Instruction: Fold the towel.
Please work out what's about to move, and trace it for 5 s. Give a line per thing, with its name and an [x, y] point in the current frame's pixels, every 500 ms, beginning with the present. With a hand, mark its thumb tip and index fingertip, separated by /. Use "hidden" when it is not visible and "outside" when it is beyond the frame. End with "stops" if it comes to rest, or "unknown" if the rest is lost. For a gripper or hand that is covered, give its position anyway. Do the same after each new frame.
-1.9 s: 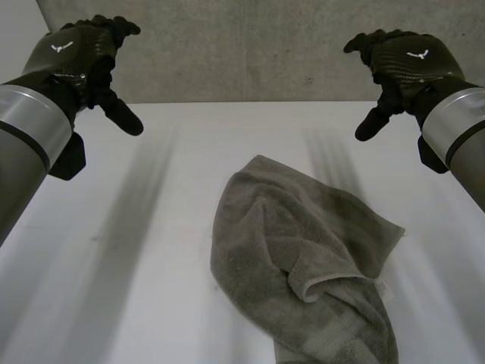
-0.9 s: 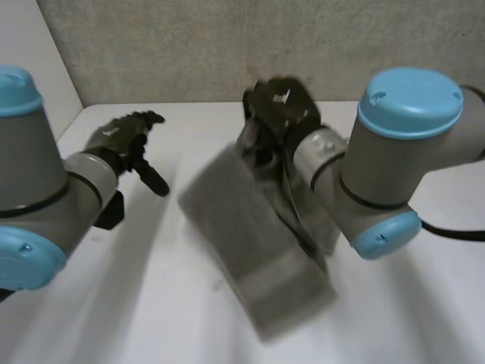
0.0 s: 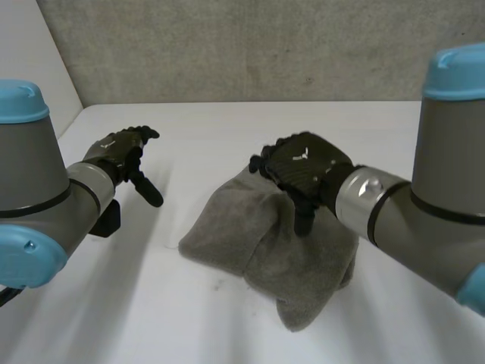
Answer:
gray towel: [271, 239] [273, 233] [280, 205] [284, 188] [288, 197] [291, 201] [292, 199] [294, 207] [299, 208] [303, 206] [267, 212]
left robot hand: [159, 203]/[158, 136] [149, 225]/[152, 157] [156, 224]/[161, 156] [216, 211]/[219, 149] [222, 229]/[225, 190] [212, 225]/[220, 197] [209, 179]/[217, 166] [200, 175]/[210, 156] [212, 207]/[222, 182] [230, 219]/[238, 200] [195, 162]/[205, 150]
right robot hand: [302, 232]/[252, 169] [252, 214]/[214, 177] [256, 135]/[244, 124] [303, 105]/[287, 93] [312, 121]/[297, 111] [321, 126]/[307, 116] [326, 124]/[312, 115] [334, 141]/[319, 132] [348, 142]/[332, 133] [355, 133]/[340, 123] [344, 219]/[315, 192]

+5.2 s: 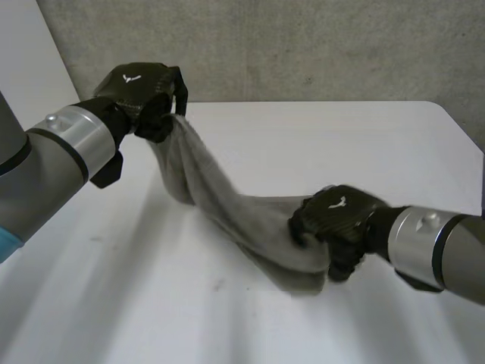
gray towel: [242, 216] [259, 239] [231, 237] [227, 23] [237, 89] [246, 155] [252, 193] [241, 118] [255, 82] [276, 42] [278, 121]
left robot hand: [168, 125]/[180, 116] [161, 206]/[174, 199] [130, 201]/[140, 193] outside outside outside [129, 184]/[139, 172] [69, 72]/[81, 63] outside outside outside
right robot hand: [336, 277]/[298, 240] [306, 205]/[266, 166] [242, 241]/[221, 222] [339, 39]/[326, 15] [331, 98]/[316, 78] [322, 158]/[305, 140] [314, 205]/[297, 190] outside outside outside outside

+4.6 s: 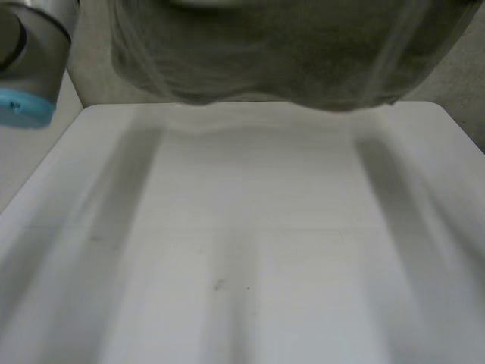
gray towel: [280, 34] [278, 143] [277, 207] [279, 202] [280, 199] [280, 199] [280, 198] [326, 204] [330, 210] [299, 214] [285, 219]
left robot hand: outside outside [147, 215]/[154, 206] [169, 164]/[182, 148] [175, 173]/[204, 128] [153, 207]/[183, 144] [149, 224]/[177, 156] [149, 229]/[176, 159] [152, 231]/[179, 160] [155, 231]/[184, 159] [161, 233]/[191, 161]
right robot hand: outside outside [447, 212]/[432, 204] [418, 174]/[407, 153] [416, 175]/[401, 121] [424, 223]/[401, 175] [415, 230]/[401, 204] [460, 171]/[451, 151] [440, 175]/[426, 142] [368, 230]/[341, 175] [320, 213]/[296, 169]

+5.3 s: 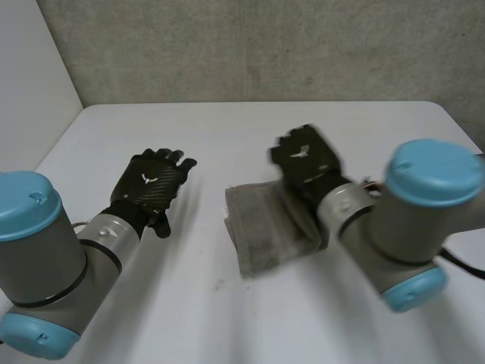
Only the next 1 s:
gray towel: [278, 222] [267, 229] [271, 227]
left robot hand: [164, 234]/[195, 162] [175, 192]/[200, 115] [256, 234]/[269, 171]
right robot hand: [294, 191]/[274, 159] [274, 244]/[235, 190] [306, 237]/[279, 177]

